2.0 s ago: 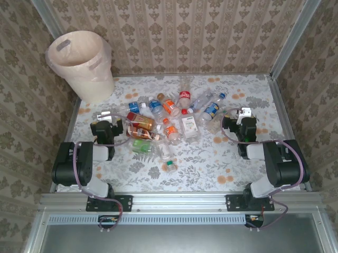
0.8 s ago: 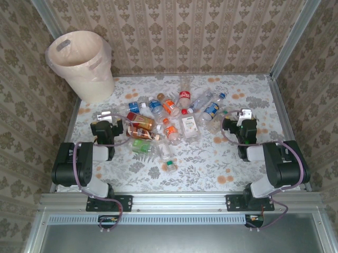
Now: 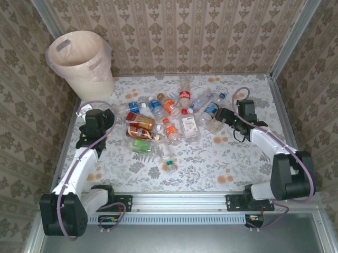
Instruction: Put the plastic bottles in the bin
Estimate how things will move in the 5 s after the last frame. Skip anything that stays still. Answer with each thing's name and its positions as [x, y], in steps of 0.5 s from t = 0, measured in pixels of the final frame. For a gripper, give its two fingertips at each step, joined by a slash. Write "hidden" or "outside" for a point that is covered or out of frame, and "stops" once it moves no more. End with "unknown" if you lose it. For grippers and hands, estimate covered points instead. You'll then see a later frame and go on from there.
clear bottle with green band and white cap: [219, 122] [219, 122] [219, 121] [221, 115] [222, 112] [199, 106] [184, 107] [181, 108] [146, 95] [106, 49] [87, 34]
robot's left gripper: [89, 124]/[106, 113] [96, 127]/[111, 116] [96, 129]/[111, 117] [100, 128]/[115, 117] [127, 112]/[141, 106] [164, 101]/[178, 101] [176, 110]/[190, 109] [179, 110]/[187, 109] [141, 91]/[151, 89] [98, 41]/[110, 38] [77, 33]/[89, 30]
robot's right gripper: [219, 114]/[234, 121] [212, 118]/[228, 126] [217, 123]/[233, 129] [222, 129]/[232, 132] [218, 121]/[227, 124] [193, 118]/[200, 117] [181, 119]/[188, 116] [176, 119]/[185, 114] [184, 113]/[200, 107] [209, 115]/[228, 116] [218, 117]/[236, 120]

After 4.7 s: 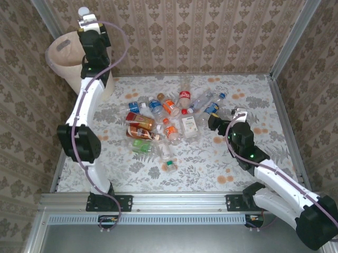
clear bottle with green band and white cap: [90, 30] [84, 38] [80, 46] [91, 60] hidden hidden hidden hidden hidden hidden hidden
cream bin with plastic liner: [83, 66] [83, 66] [84, 67] [91, 71] [94, 72] stops
robot's left gripper: [85, 29]/[97, 26] [73, 37]/[84, 34] [79, 49]/[89, 45] [86, 59]/[95, 53] [95, 57]/[104, 50] [95, 56]/[109, 47] [98, 52]/[111, 43] [122, 82]/[134, 73] [117, 93]/[130, 83] [117, 95]/[129, 85] [119, 99]/[131, 88]
robot's right gripper: [214, 114]/[232, 116] [221, 117]/[240, 120] [223, 117]/[242, 121] [224, 118]/[242, 123] [224, 119]/[242, 124] [224, 123]/[242, 129] [213, 121]/[228, 128] [194, 126]/[209, 130] [183, 130]/[200, 128] [184, 135]/[201, 132] [189, 136]/[202, 133]

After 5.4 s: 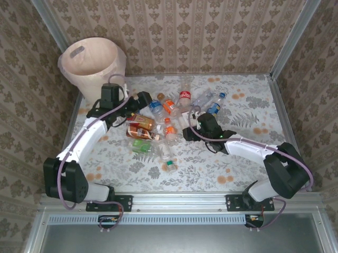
square clear bottle with white label: [186, 121] [183, 120] [179, 118] [173, 113] [154, 96] [133, 75] [100, 46] [90, 53] hidden hidden hidden
robot's left gripper: [139, 108]/[151, 99] [164, 115]/[176, 111] [171, 115]/[178, 113] [171, 114]/[176, 112] [156, 106]/[162, 103] [125, 76]/[132, 72] [90, 46]/[97, 40] [75, 56]/[80, 47] [76, 55]/[77, 44] [77, 60]/[79, 43] [71, 52]/[79, 33]
robot's right gripper: [186, 131]/[198, 128] [177, 125]/[188, 121] [174, 127]/[184, 122] [170, 128]/[183, 122] [177, 117]/[191, 109] [184, 113]/[200, 107] [189, 114]/[205, 108] [194, 116]/[211, 111] [202, 121]/[219, 116] [203, 122]/[221, 118] [203, 123]/[221, 119]

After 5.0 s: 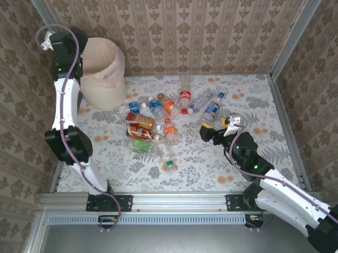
bottle with bright green label: [142, 147] [142, 147] [142, 147] [140, 149] [139, 152] [138, 154] [138, 154] [136, 148] [132, 129] [125, 104] [109, 82]
robot's left gripper: [71, 52]/[79, 33] [105, 79]/[121, 66] [123, 126]/[140, 115] [129, 151]/[141, 136] [132, 155]/[141, 142] [128, 154]/[136, 144] [129, 153]/[137, 147] [126, 145]/[134, 139] [126, 120]/[135, 116] [115, 86]/[125, 82] [98, 60]/[108, 55]
robot's right gripper: [203, 123]/[221, 119] [200, 123]/[218, 121] [202, 121]/[220, 120] [204, 122]/[221, 122] [200, 125]/[217, 122] [197, 124]/[214, 121] [196, 123]/[213, 121] [194, 124]/[210, 121] [185, 121]/[200, 116] [186, 118]/[201, 114] [193, 119]/[208, 117]

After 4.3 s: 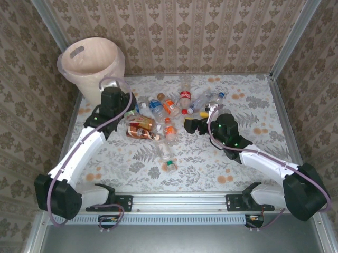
bottle with bright green label: [130, 111] [114, 89] [99, 68] hidden hidden hidden hidden hidden hidden hidden hidden
robot's left gripper: [121, 100]/[131, 96] [104, 66]/[114, 62] [83, 52]/[92, 46] [75, 58]/[84, 51] [69, 67]/[80, 57] [71, 66]/[86, 53] [89, 61]/[106, 48] [111, 91]/[123, 75] [124, 128]/[131, 112] [133, 141]/[139, 127] [133, 143]/[137, 130]
robot's right gripper: [185, 118]/[200, 114] [190, 120]/[205, 117] [197, 118]/[213, 115] [199, 120]/[216, 117] [198, 122]/[215, 119] [203, 121]/[220, 120] [204, 123]/[222, 122] [202, 124]/[219, 124] stops

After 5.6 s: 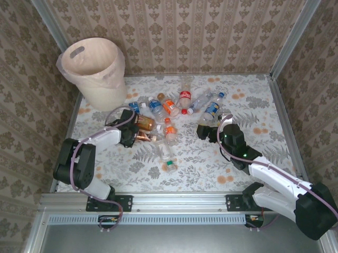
brown bottle with cream cap: [138, 135] [131, 132] [123, 121] [118, 99] [108, 72] [92, 50] hidden hidden hidden hidden hidden
robot's left gripper: [130, 141]/[134, 131] [119, 133]/[126, 124] [109, 118]/[118, 111] [106, 95]/[117, 90] [94, 60]/[106, 56] [75, 44]/[89, 40] [79, 48]/[93, 48] [87, 52]/[105, 55] [98, 51]/[119, 54] [117, 49]/[139, 51] [137, 77]/[156, 77]

